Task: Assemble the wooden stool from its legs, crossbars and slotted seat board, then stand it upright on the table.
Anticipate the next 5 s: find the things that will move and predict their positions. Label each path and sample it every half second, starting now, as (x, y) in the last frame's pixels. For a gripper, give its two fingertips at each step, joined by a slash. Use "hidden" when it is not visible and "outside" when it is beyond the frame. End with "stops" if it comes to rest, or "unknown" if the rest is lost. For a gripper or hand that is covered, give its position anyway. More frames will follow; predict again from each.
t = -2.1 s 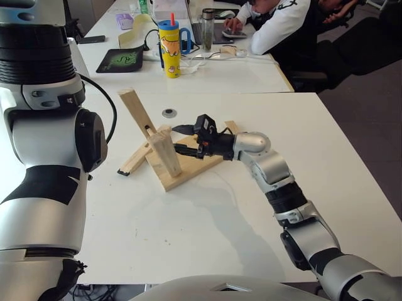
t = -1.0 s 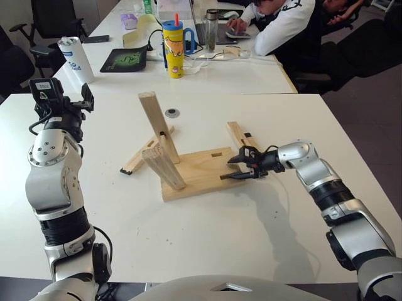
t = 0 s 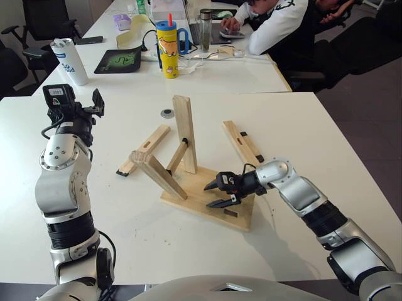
slotted wooden seat board: (209, 197) (199, 172) (201, 164) (194, 171) (188, 181) (183, 191) (182, 190) (185, 169) (192, 157) (198, 147) (197, 147)
wooden leg: (158, 176) (153, 142) (155, 132) (145, 133) (139, 135) (136, 137) (136, 137) (150, 115) (163, 104) (174, 94) (172, 94)
wooden leg: (185, 134) (184, 113) (186, 106) (183, 109) (186, 117) (191, 124) (190, 124) (199, 110) (210, 101) (219, 93) (218, 93)
short black-tipped wooden crossbar: (177, 157) (172, 131) (174, 123) (168, 126) (166, 131) (166, 135) (165, 135) (175, 117) (187, 106) (196, 98) (195, 98)
left gripper: (67, 88)/(97, 88) (68, 88)/(98, 88) (69, 89)/(99, 89) (70, 89)/(100, 90) (70, 88)/(100, 89) (70, 88)/(100, 89) (72, 85)/(102, 87) (72, 85)/(102, 86) (72, 88)/(102, 89) (73, 91)/(102, 92) (75, 92)/(105, 93)
right gripper: (206, 206)/(203, 190) (190, 166)/(197, 157) (211, 136)/(220, 128) (208, 155)/(215, 150) (202, 170)/(206, 162) (197, 182)/(199, 168) (199, 194)/(198, 179) (199, 175)/(202, 162) (222, 139)/(231, 130) (243, 118)/(256, 112) (253, 151)/(269, 149)

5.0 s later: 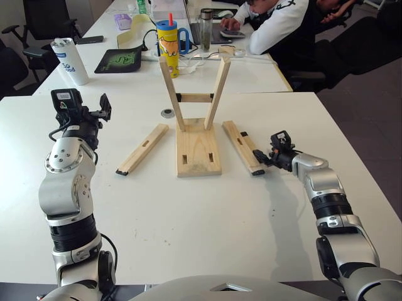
short black-tipped wooden crossbar: (252, 147) (254, 147) (259, 138) (213, 112) (193, 113) (191, 112) (177, 116) (159, 122) (142, 128) stops
left gripper: (75, 92)/(105, 93) (76, 92)/(105, 93) (91, 100)/(120, 100) (155, 102)/(179, 98) (172, 91)/(191, 88) (175, 86)/(183, 87) (164, 91)/(169, 94) (149, 98)/(154, 102) (135, 105)/(139, 109) stops
right gripper: (253, 151)/(269, 149) (251, 155)/(265, 149) (257, 145)/(268, 141) (216, 124)/(226, 118) (195, 124)/(203, 114) (193, 124)/(202, 115) (196, 121)/(205, 113) (199, 119)/(209, 111) stops

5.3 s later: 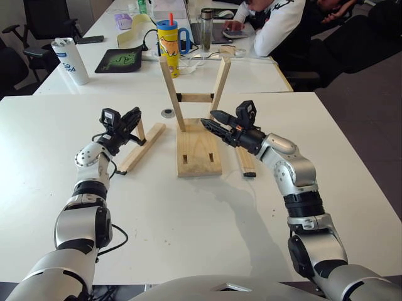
wooden leg: (142, 149) (139, 151) (137, 153) (135, 154) (140, 156) (144, 158) (144, 158) (144, 158) (147, 157) (148, 157) (143, 157)
short black-tipped wooden crossbar: (140, 129) (136, 131) (132, 133) (128, 135) (149, 148) (166, 159) (166, 159) (166, 159) (168, 157) (165, 147) (152, 144)
left gripper: (137, 107)/(141, 112) (128, 105)/(134, 109) (119, 103)/(127, 106) (103, 81)/(114, 83) (110, 104)/(120, 104) (117, 121)/(127, 121) (125, 124)/(140, 128) (129, 162)/(144, 167) (133, 167)/(141, 168) (134, 168)/(143, 166) (117, 120)/(128, 118)
right gripper: (200, 119)/(210, 112) (201, 117)/(211, 110) (202, 115)/(212, 108) (203, 113)/(213, 106) (205, 109)/(215, 103) (206, 106)/(217, 101) (207, 109)/(218, 104) stops

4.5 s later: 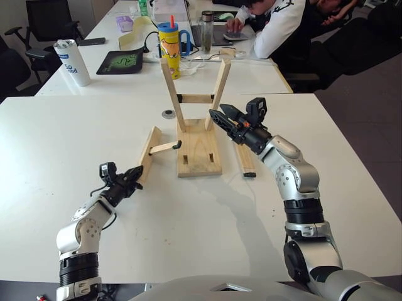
wooden leg: (148, 157) (143, 157) (139, 156) (134, 156) (136, 156) (134, 156) (135, 156) (137, 154) (139, 144) (137, 110) (165, 49)
short black-tipped wooden crossbar: (165, 147) (152, 144) (139, 140) (126, 137) (128, 136) (127, 135) (128, 135) (129, 134) (131, 126) (124, 90) (140, 24)
left gripper: (134, 168)/(143, 166) (117, 120)/(128, 118) (101, 72)/(113, 70) (85, 24)/(99, 21) (110, 97)/(121, 95) (95, 74)/(107, 71) (108, 123)/(124, 122) (120, 162)/(139, 163) (125, 157)/(142, 158) (121, 129)/(140, 131) (140, 78)/(164, 87)
right gripper: (209, 110)/(220, 105) (208, 110)/(219, 105) (208, 110)/(219, 105) (208, 110)/(219, 105) (207, 108)/(218, 104) (208, 110)/(219, 106) (210, 110)/(221, 106) (212, 110)/(223, 106) (213, 108)/(224, 104) (207, 88)/(217, 91) (190, 18)/(199, 45)

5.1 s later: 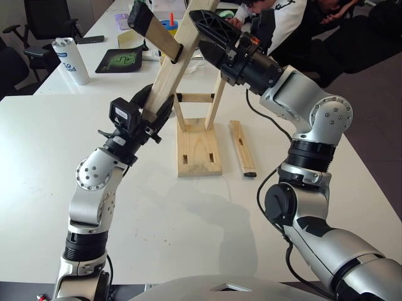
slotted wooden seat board: (197, 147) (197, 147) (197, 147) (197, 147) (197, 147) (199, 147) (201, 147) (204, 146) (211, 141) stops
wooden leg: (172, 94) (172, 94) (172, 94) (172, 94) (172, 94) (173, 94) (175, 95) (178, 94) (184, 91) (181, 91) (181, 91)
wooden leg: (218, 93) (218, 93) (218, 93) (218, 93) (218, 93) (218, 93) (219, 93) (221, 91) (225, 86) stops
short black-tipped wooden crossbar: (195, 98) (195, 98) (195, 98) (195, 98) (195, 98) (196, 98) (197, 97) (199, 96) (205, 93) stops
wooden leg: (178, 55) (196, 69) (196, 77) (214, 91) (231, 105) (235, 110) (238, 115) (243, 119) (250, 118) stops
wooden leg: (242, 149) (242, 149) (242, 149) (242, 149) (242, 149) (243, 149) (243, 149) (247, 148) (261, 142) stops
short black-tipped wooden crossbar: (156, 33) (172, 61) (170, 66) (187, 88) (204, 110) (207, 115) (210, 120) (214, 124) (222, 125) (220, 130) (220, 130)
left gripper: (153, 84)/(174, 95) (165, 97)/(183, 109) (165, 102)/(183, 114) (170, 135)/(185, 148) (175, 169)/(187, 182) (154, 158)/(170, 166) (134, 147)/(152, 150) (117, 139)/(138, 138) (115, 142)/(136, 140) stops
right gripper: (189, 12)/(199, 41) (202, 18)/(210, 43) (205, 33)/(211, 44) (220, 55)/(226, 62) (234, 77)/(242, 81) (237, 82)/(246, 86) (241, 88)/(250, 91) (245, 93)/(255, 96) (250, 99)/(263, 100) (244, 118)/(261, 118) (251, 133)/(267, 129)

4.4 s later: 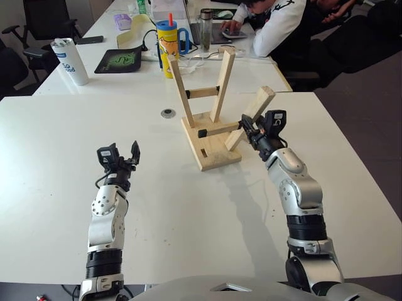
wooden leg: (260, 142) (260, 142) (260, 142) (267, 125) (278, 98) (277, 74) (226, 59) (185, 52) (180, 72) (168, 75) (156, 78)
left gripper: (115, 142)/(136, 140) (115, 142)/(135, 140) (114, 142)/(135, 140) (114, 139)/(135, 137) (114, 134)/(136, 132) (117, 121)/(139, 119) (131, 78)/(153, 73) (143, 42)/(163, 35) (142, 38)/(152, 31) (131, 42)/(139, 36) (120, 46)/(127, 41)
right gripper: (242, 115)/(259, 116) (249, 130)/(265, 127) (256, 145)/(271, 138) (265, 136)/(280, 130) (274, 112)/(291, 108) (275, 92)/(292, 88) (237, 87)/(252, 72) (207, 87)/(219, 64) (205, 103)/(216, 81) (209, 100)/(219, 77) (221, 98)/(231, 81)

